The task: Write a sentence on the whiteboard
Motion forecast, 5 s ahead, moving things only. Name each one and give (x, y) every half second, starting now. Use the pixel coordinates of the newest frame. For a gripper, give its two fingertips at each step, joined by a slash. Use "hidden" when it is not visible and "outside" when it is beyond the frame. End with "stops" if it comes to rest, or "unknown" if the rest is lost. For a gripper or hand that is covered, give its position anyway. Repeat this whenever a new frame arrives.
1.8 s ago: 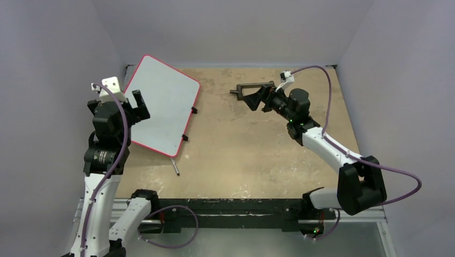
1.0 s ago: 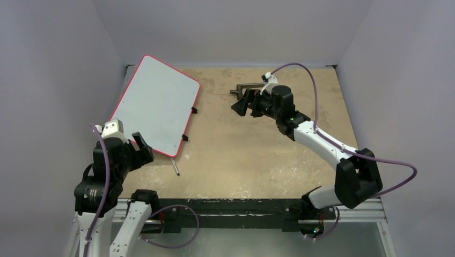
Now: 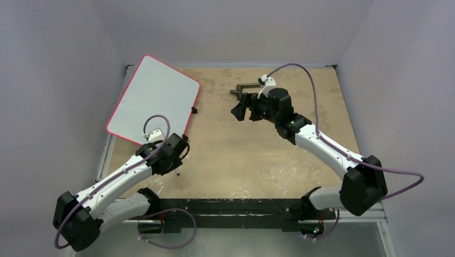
white marker pen: (173, 164) (173, 164) (173, 164) (176, 167) (187, 169) (206, 151) (223, 134) (233, 123) (234, 126) (233, 132) (229, 137)
black marker cap: hidden hidden hidden hidden hidden hidden (222, 121) (231, 109) (230, 113) (228, 120) (223, 128)
robot's left gripper: (167, 167)/(175, 163) (170, 171)/(176, 168) (174, 167)/(175, 167) (178, 172)/(179, 171) (190, 179)/(191, 178) (203, 173)/(204, 172) (225, 140)/(226, 140) (234, 130)/(235, 130) (222, 135)/(232, 137) (204, 122)/(216, 123) (209, 131)/(220, 132)
robot's right gripper: (232, 110)/(249, 108) (231, 112)/(248, 109) (231, 113)/(248, 111) (232, 116)/(250, 113) (234, 117)/(252, 113) (233, 118)/(250, 114) (227, 122)/(237, 121) (229, 123)/(231, 123) (232, 128)/(232, 128) (229, 137)/(230, 136) (224, 140)/(225, 138)

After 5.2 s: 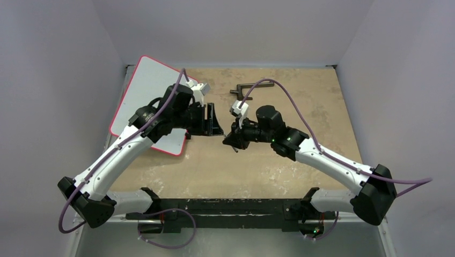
white marker pen: (227, 139) (225, 137) (223, 137) (221, 138) (213, 118) (214, 108) stops
robot's left gripper: (211, 131)/(222, 132) (215, 131)/(221, 130) (219, 132)/(222, 132) (218, 133)/(220, 133) (205, 114)/(206, 114) (203, 105)/(204, 105) (204, 103)/(204, 104) (202, 104)/(203, 105) (206, 104)/(207, 105) stops
robot's right gripper: (223, 140)/(224, 139) (222, 139)/(223, 137) (220, 140)/(221, 138) (217, 141)/(222, 132) (220, 122)/(234, 109) (217, 119)/(223, 107) (214, 110)/(213, 103) (214, 107)/(213, 103) (213, 107)/(212, 104) stops

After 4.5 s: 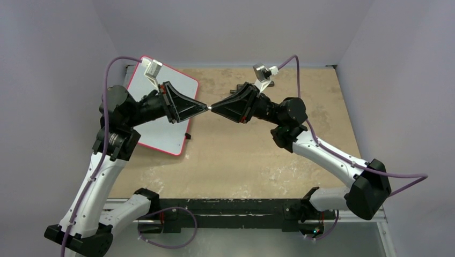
white marker pen: (215, 108) (215, 108) (215, 107) (215, 107) (214, 108) (214, 109) (215, 109) (216, 111) (219, 112) (227, 104) (233, 100)
black marker cap: hidden hidden hidden hidden (199, 107) (197, 107) (198, 108) (200, 109) (201, 110) (197, 114) (196, 127)
robot's left gripper: (206, 105)/(206, 106) (205, 107)/(206, 108) (205, 105)/(205, 106) (205, 105)/(206, 106) (202, 106)/(207, 109) (195, 104)/(200, 110) (199, 103)/(200, 104) (200, 106)/(201, 107) (199, 103)/(200, 104) (190, 93)/(191, 93) (200, 129)/(201, 129)
robot's right gripper: (212, 108)/(211, 106) (211, 110)/(210, 108) (210, 110)/(210, 107) (210, 109)/(210, 107) (210, 109)/(210, 107) (210, 109)/(209, 108) (210, 109)/(210, 108) (214, 112)/(213, 111) (219, 111)/(219, 110) (229, 106)/(229, 105) (231, 102)/(232, 101)

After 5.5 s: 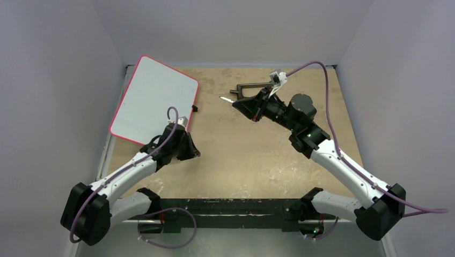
red-framed whiteboard: (158, 106) (158, 106) (158, 106) (158, 106) (158, 106) (158, 106) (158, 106) (169, 105) (185, 106) (199, 105) (211, 108)
white marker pen: (235, 103) (235, 104) (235, 104) (236, 106) (234, 110) (233, 112) (233, 113) (235, 115) (237, 117) stops
dark metal clamp tool: (251, 89) (251, 89) (251, 89) (251, 89) (251, 89) (251, 89) (251, 89) (251, 89) (253, 89) (263, 88) (267, 87)
robot's left gripper: (197, 153)/(199, 153) (193, 153)/(196, 152) (185, 154)/(194, 151) (162, 113)/(173, 110) (127, 98)/(142, 89) (118, 88)/(131, 79) (129, 87)/(137, 81) (145, 84)/(152, 79) (170, 85)/(177, 83) (191, 82)/(199, 82) (208, 84)/(215, 85)
robot's right gripper: (234, 103)/(235, 102) (234, 104)/(235, 103) (234, 104)/(235, 103) (234, 106)/(236, 105) (233, 111)/(234, 110) (232, 112)/(233, 112) (232, 114)/(233, 113) (235, 115)/(236, 114) (237, 116)/(238, 115) (238, 118)/(239, 117) (240, 119)/(241, 118)

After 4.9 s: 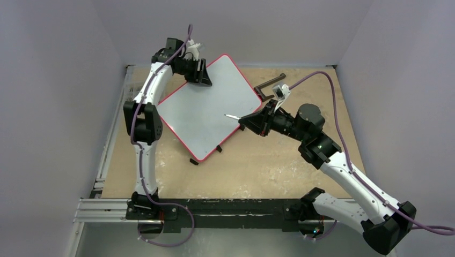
red-framed whiteboard: (210, 107) (219, 113) (220, 114) (220, 114) (220, 114) (220, 114) (221, 114) (223, 115) (225, 116) stops
white marker pen: (240, 119) (240, 120) (240, 120) (239, 121) (239, 121) (238, 122) (238, 122) (235, 125) (227, 133) (217, 134) (212, 131)
robot's left gripper: (205, 83)/(212, 84) (219, 90)/(226, 93) (204, 79)/(217, 84) (191, 80)/(199, 81) (197, 88)/(202, 88) (202, 96)/(205, 96) (204, 97)/(204, 97) (207, 97)/(207, 97) (210, 98)/(211, 99) stops
robot's right gripper: (240, 119)/(241, 118) (240, 120)/(241, 119) (240, 120)/(241, 119) (240, 120)/(241, 119) (239, 121)/(240, 120) (239, 121)/(239, 121) (239, 122)/(239, 121) (238, 122)/(239, 121) (224, 136)/(224, 134) (216, 134)/(217, 133) (211, 131)/(212, 130)

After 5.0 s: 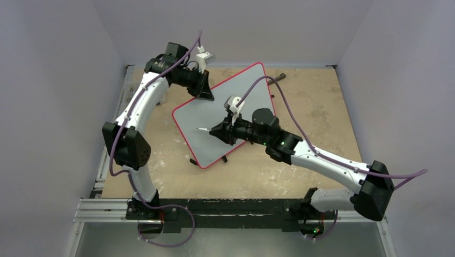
white marker pen: (211, 131) (200, 124) (196, 117) (202, 128) (201, 123) (197, 119) (197, 117) (202, 118) (206, 123) (206, 129) (205, 133)
robot's right gripper: (210, 131)/(211, 129) (198, 123)/(199, 121) (195, 117)/(196, 115) (200, 126)/(201, 125) (200, 125)/(201, 123) (196, 118)/(197, 117) (196, 117)/(198, 115) (200, 116)/(202, 115) (206, 123)/(207, 122) (206, 129)/(207, 128) (205, 134)/(206, 133)

